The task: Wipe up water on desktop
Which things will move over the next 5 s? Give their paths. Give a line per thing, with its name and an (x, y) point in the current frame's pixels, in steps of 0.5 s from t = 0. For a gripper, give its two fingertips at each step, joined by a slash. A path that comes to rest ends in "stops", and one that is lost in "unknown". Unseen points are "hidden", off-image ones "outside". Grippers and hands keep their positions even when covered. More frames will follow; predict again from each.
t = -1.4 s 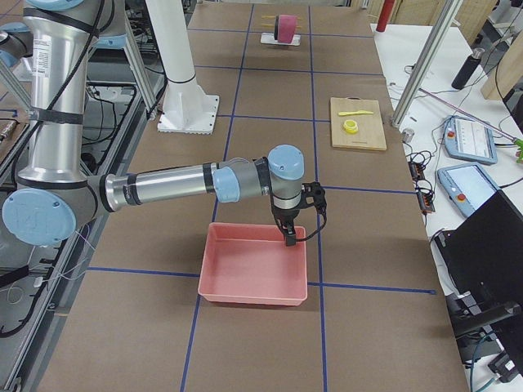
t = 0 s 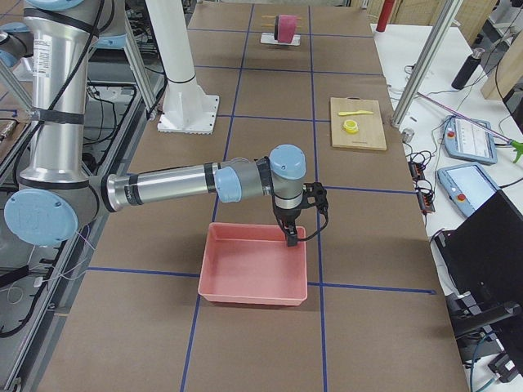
pink cloth: (285, 29) (285, 29) (285, 29) (285, 29) (285, 29) (286, 29) (286, 29) (287, 29) (293, 31) (301, 35) (298, 58)
robot's left gripper: outside outside outside/(287, 3) (288, 6)/(289, 12) (286, 11)/(287, 16) (286, 14)/(287, 19) (287, 17)/(288, 19) (289, 19)/(289, 19) (293, 14)/(293, 14) (302, 22)/(302, 22) (298, 52)/(298, 52)
robot's right gripper: (284, 218)/(290, 243) (284, 220)/(290, 245) (283, 221)/(289, 246) (283, 221)/(288, 247) (282, 222)/(287, 247) (282, 223)/(287, 249) (281, 224)/(287, 250) (281, 224)/(287, 249) (284, 208)/(291, 233) (282, 165)/(292, 188) (281, 120)/(291, 139)

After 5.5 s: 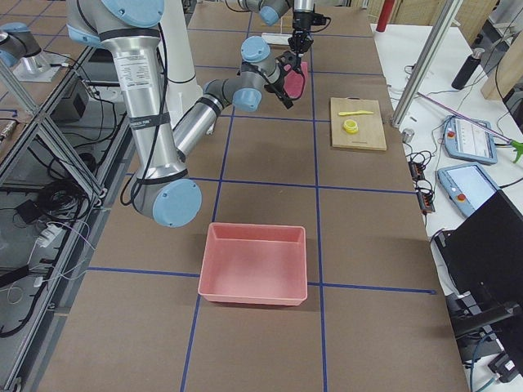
pink cloth: (295, 80) (293, 83) (290, 85) (288, 88) (285, 86) (283, 84) (275, 91) (262, 105) (263, 128) (265, 152) (263, 152)
robot's left gripper: (297, 65)/(297, 65) (299, 69)/(299, 69) (296, 72)/(296, 72) (290, 73)/(290, 73) (287, 72)/(287, 72) (287, 71)/(287, 71) (297, 56)/(308, 54) (314, 34)/(326, 32) (317, 20)/(323, 22) (316, 8)/(319, 11) (316, 0)/(318, 5)
robot's right gripper: (277, 92)/(289, 108) (272, 77)/(284, 90) (271, 75)/(283, 87) (271, 75)/(283, 87) (273, 77)/(281, 85) (276, 80)/(277, 81) (271, 83)/(272, 84) (257, 100)/(258, 100) (251, 118)/(251, 118) (258, 145)/(259, 146) (260, 170)/(260, 171)

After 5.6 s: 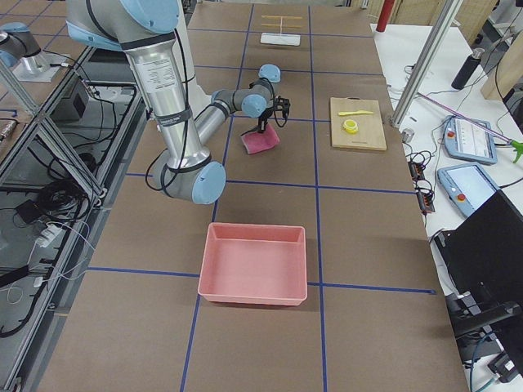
pink cloth: (260, 140) (266, 145) (261, 143) (256, 140) (255, 157) (256, 181) (257, 205) (253, 239) (251, 262) stops
robot's left gripper: outside/(315, 0) outside/(301, 4) outside/(292, 6) stops
robot's right gripper: (260, 132)/(260, 133) (266, 138)/(266, 139) (265, 161)/(265, 162) (255, 141)/(255, 142) (256, 130)/(256, 131) (254, 162)/(254, 163) (254, 195)/(255, 197) (251, 217)/(251, 219) (246, 223)/(251, 239) (244, 218)/(250, 243) (246, 212)/(252, 238)

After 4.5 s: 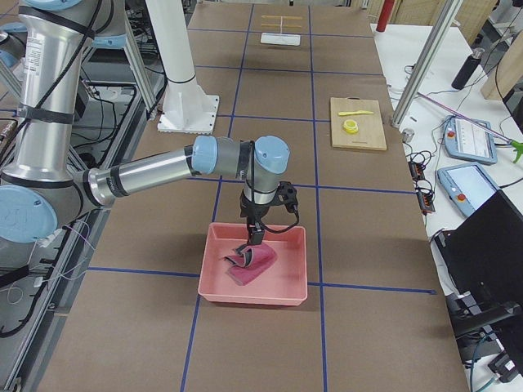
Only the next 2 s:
robot's right gripper: (244, 217)/(250, 243) (246, 212)/(252, 238) (255, 217)/(261, 243) (258, 229)/(263, 255) (254, 233)/(259, 260)

